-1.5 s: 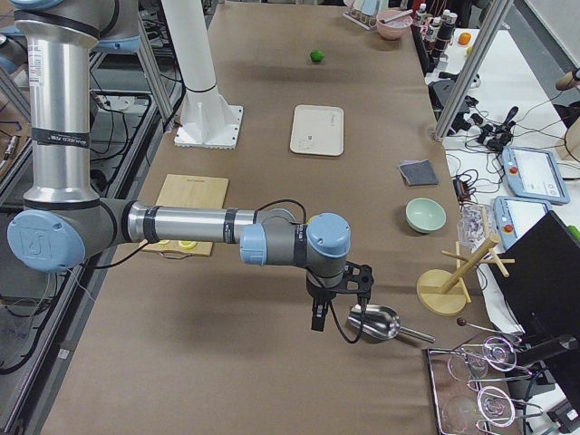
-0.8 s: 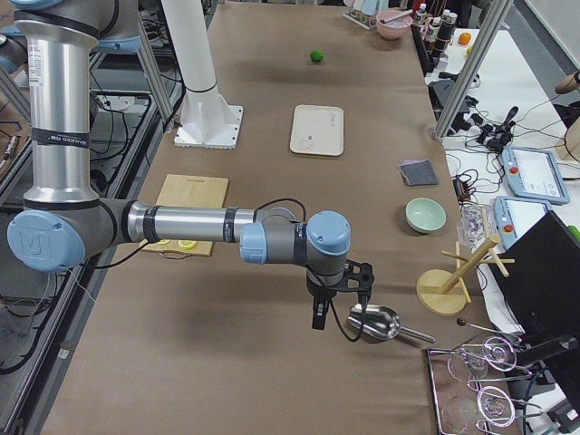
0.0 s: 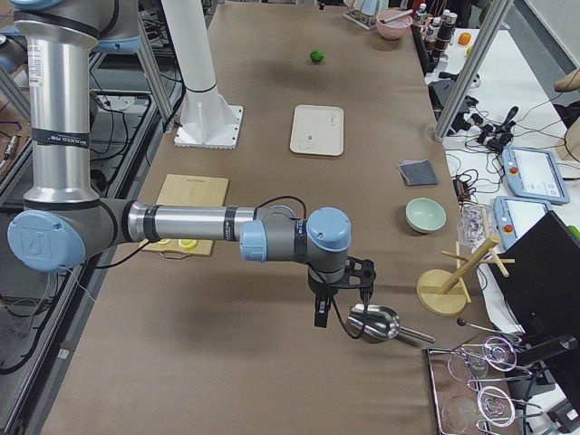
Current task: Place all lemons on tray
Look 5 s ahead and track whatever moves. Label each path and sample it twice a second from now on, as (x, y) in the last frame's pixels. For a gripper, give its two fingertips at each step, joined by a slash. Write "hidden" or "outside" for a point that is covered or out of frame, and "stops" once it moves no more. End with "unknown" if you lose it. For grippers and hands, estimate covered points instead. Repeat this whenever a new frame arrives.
yellow lemon: hidden hidden hidden (319, 225) (319, 225) (319, 225) (320, 223) (321, 212) (326, 173) (327, 146) (321, 139)
green lemon: (316, 56) (316, 56) (316, 56) (316, 56) (316, 56) (316, 56) (319, 41) (323, 27) (330, 21) (332, 24) (326, 43)
right gripper: (320, 327)/(321, 318) (326, 291)/(327, 283) (332, 255)/(332, 247) (335, 231)/(335, 223) (329, 232)/(329, 223) (323, 233)/(323, 223) (322, 231)/(322, 221) (323, 219)/(323, 210) (326, 180)/(326, 172) (326, 154)/(326, 145) (320, 147)/(320, 138)
left gripper: (321, 10)/(321, 6) (320, 26)/(320, 22) (320, 42)/(320, 37) (319, 53)/(319, 49) (317, 56)/(318, 51) (316, 59)/(316, 53) (318, 44)/(319, 38) (323, 29)/(324, 24) (330, 24)/(331, 18) (332, 27)/(333, 21) (326, 46)/(327, 40)

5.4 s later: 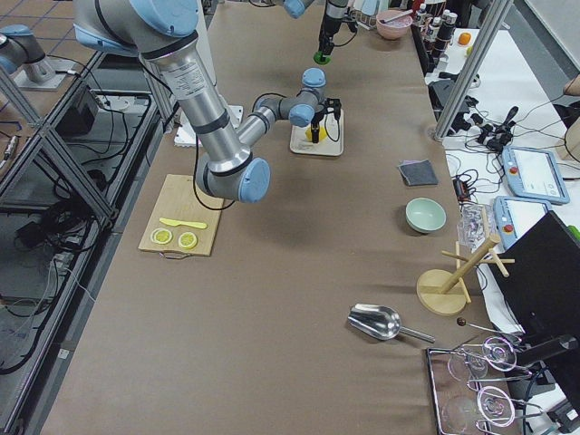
yellow lemon: (316, 133) hidden hidden hidden (333, 131) stops
green lemon: (322, 58) (319, 78) (317, 96) (315, 106) (314, 114) stops
right gripper: (315, 142)/(315, 132) (324, 161)/(324, 152) (333, 181)/(333, 174) (333, 217)/(333, 209) (334, 249)/(333, 241) (336, 268)/(336, 259) (324, 286)/(324, 277) (313, 300)/(314, 290) (313, 301)/(314, 292) stops
left gripper: (321, 61)/(323, 55) (319, 81)/(320, 75) (317, 100)/(318, 93) (316, 108)/(317, 102) (317, 110)/(318, 104) (325, 85)/(326, 81) (326, 57)/(327, 53) (326, 35)/(326, 32) outside outside outside

